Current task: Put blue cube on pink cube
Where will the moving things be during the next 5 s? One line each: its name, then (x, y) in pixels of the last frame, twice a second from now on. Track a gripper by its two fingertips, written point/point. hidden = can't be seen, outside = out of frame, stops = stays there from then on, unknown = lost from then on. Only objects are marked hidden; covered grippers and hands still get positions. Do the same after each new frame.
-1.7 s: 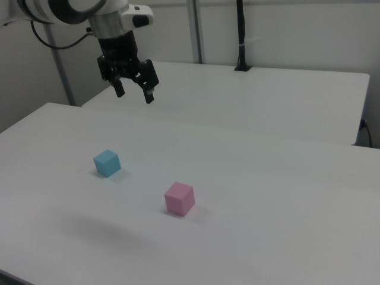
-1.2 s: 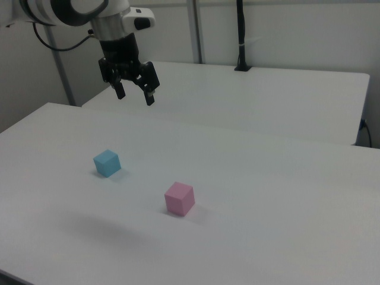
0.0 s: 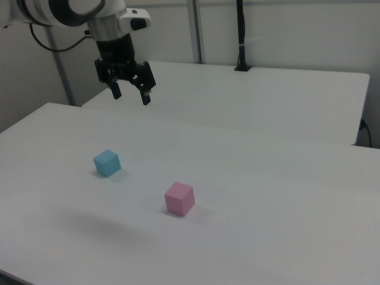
black robot gripper: (118, 97)/(146, 103) (118, 98)/(146, 104) (118, 98)/(146, 104) (118, 99)/(146, 105) (118, 99)/(147, 105) (119, 100)/(147, 106) (116, 102)/(144, 108) (99, 114)/(123, 120) (92, 133)/(111, 141) (92, 142)/(109, 151) (94, 146)/(109, 154)

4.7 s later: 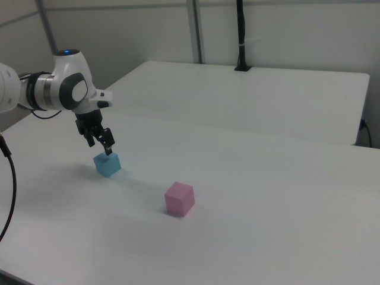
blue cube: (107, 163) (107, 159) (106, 155) (109, 146) (116, 130) (126, 118) (150, 136) (163, 153) (175, 170) (179, 179) (178, 182)
black robot gripper: (92, 145)/(109, 154) (95, 147)/(109, 154) (97, 148)/(110, 155) (100, 142)/(113, 150) (106, 123)/(122, 134) (113, 108)/(132, 122) (137, 126)/(157, 141) (150, 144)/(171, 157) (162, 162)/(183, 174) (165, 170)/(188, 181) (164, 174)/(189, 183)

